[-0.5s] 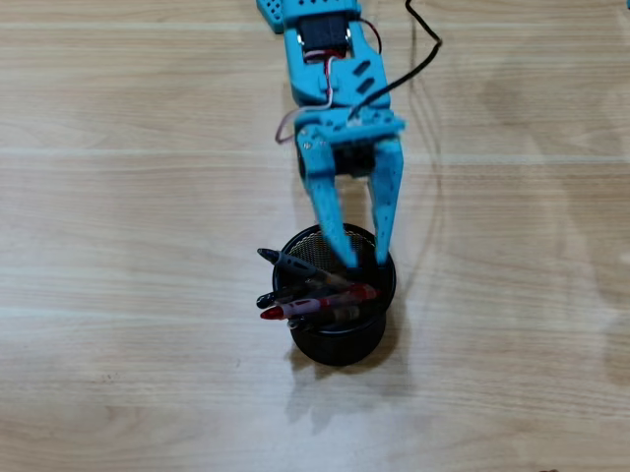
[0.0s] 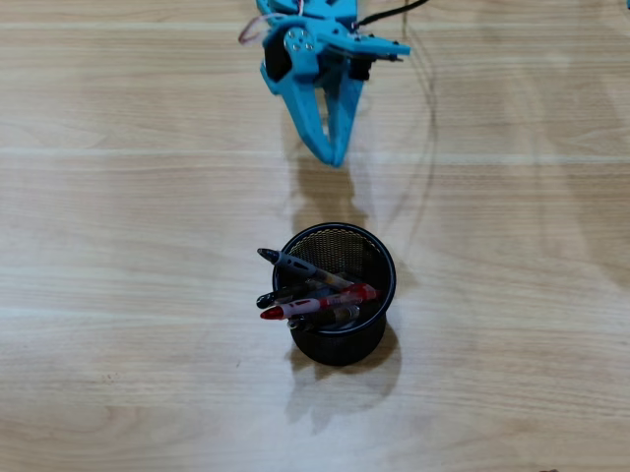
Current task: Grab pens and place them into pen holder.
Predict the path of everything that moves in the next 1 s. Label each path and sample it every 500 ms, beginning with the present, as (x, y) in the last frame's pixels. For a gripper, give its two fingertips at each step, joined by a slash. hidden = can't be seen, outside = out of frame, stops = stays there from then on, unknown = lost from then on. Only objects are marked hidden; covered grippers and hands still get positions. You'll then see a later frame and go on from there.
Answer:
blue robot gripper: (331, 163)/(338, 165) (316, 125)/(320, 125) (292, 117)/(294, 113)

